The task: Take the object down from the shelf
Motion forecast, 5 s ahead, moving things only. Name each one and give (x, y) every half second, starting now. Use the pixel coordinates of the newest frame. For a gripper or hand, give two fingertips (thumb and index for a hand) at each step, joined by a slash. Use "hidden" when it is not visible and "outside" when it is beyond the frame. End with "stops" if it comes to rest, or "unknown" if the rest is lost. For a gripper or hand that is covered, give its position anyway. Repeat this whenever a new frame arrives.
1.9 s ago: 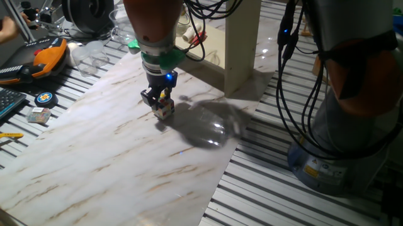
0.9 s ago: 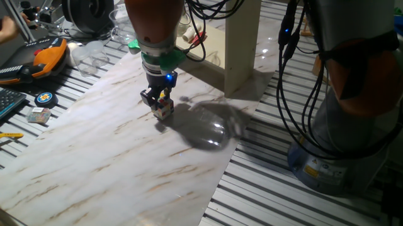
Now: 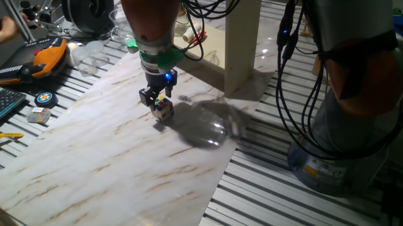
operator's hand: (16, 24)/(13, 17) (15, 18)/(12, 12) (14, 13)/(11, 7) (13, 9)/(9, 3) outside outside outside outside outside outside outside
gripper: (152, 107)/(167, 96) (148, 99)/(163, 88) (146, 87)/(161, 76) (153, 75)/(161, 69) (161, 69)/(162, 68) (165, 62)/(165, 62) (169, 51)/(169, 51) (177, 45)/(177, 45) (183, 42)/(183, 42) (185, 38)/(185, 38) (187, 35)/(187, 35)

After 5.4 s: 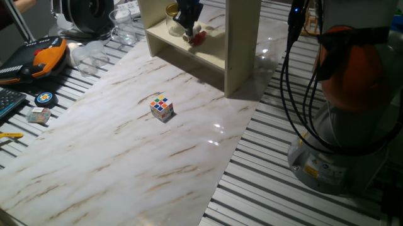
gripper: (188, 34)/(188, 34) (187, 36)/(187, 36) (186, 36)/(189, 34) (183, 36)/(191, 29) (180, 36)/(194, 25) (179, 36)/(195, 24) (180, 36)/(195, 24) (185, 32)/(199, 20) (186, 33)/(199, 20) (184, 34)/(197, 22) (184, 35)/(197, 22)

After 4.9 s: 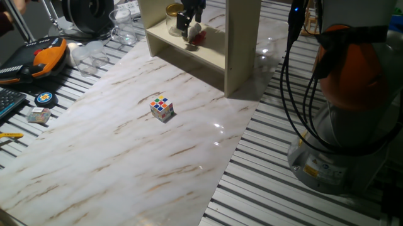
white valve with red handle: (196, 35) (196, 35) (196, 35) (196, 35) (196, 35) (196, 35) (195, 31) (188, 31) (184, 37) (178, 52) (178, 58)
gripper: (184, 35)/(197, 22) (184, 36)/(196, 23) (183, 37)/(196, 24) (183, 37)/(196, 24) (183, 37)/(196, 24) (184, 38)/(195, 26) (184, 34)/(195, 23) (178, 33)/(191, 22) (172, 41)/(186, 30) (167, 52)/(182, 42) (166, 61)/(181, 51)

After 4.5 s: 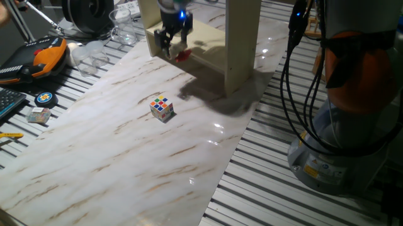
white valve with red handle: (178, 52) (178, 58) (178, 61) (178, 61) (177, 60) (173, 65) (168, 71) (166, 77) (167, 81) (168, 85) (169, 87)
operator's hand: (9, 13)/(6, 6) (10, 15)/(7, 9) (11, 16)/(8, 9) (11, 14)/(8, 8) outside outside outside (32, 8)/(32, 2) (33, 10)/(34, 3) (34, 12)/(35, 5) (35, 13)/(36, 6)
gripper: (167, 52)/(182, 42) (166, 61)/(181, 51) (165, 62)/(181, 52) (165, 62)/(181, 53) (164, 61)/(182, 54) (159, 63)/(178, 57) (152, 73)/(171, 67) (153, 77)/(171, 70) (154, 81)/(172, 74) (155, 84)/(173, 77) (156, 86)/(173, 79)

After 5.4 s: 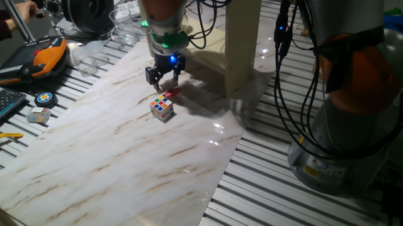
gripper: (156, 88)/(173, 80) (156, 90)/(173, 82) (157, 91)/(173, 83) (157, 91)/(174, 83) (157, 92)/(174, 83) (157, 92)/(174, 84) (156, 92)/(176, 82) (155, 86)/(175, 76) (152, 78)/(170, 68) (155, 63)/(164, 58) (164, 49)/(165, 49)

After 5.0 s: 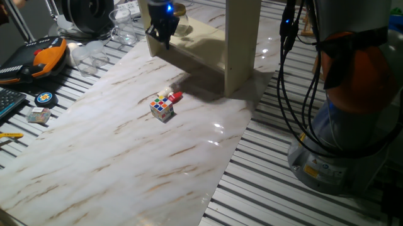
gripper: (165, 48)/(165, 48) (169, 42)/(169, 42) (169, 42)/(169, 42) (169, 42)/(169, 42) (167, 33)/(167, 33) (168, 21)/(168, 21) (169, 15)/(170, 14) (168, 14)/(175, 9) (168, 11)/(180, 1) stops

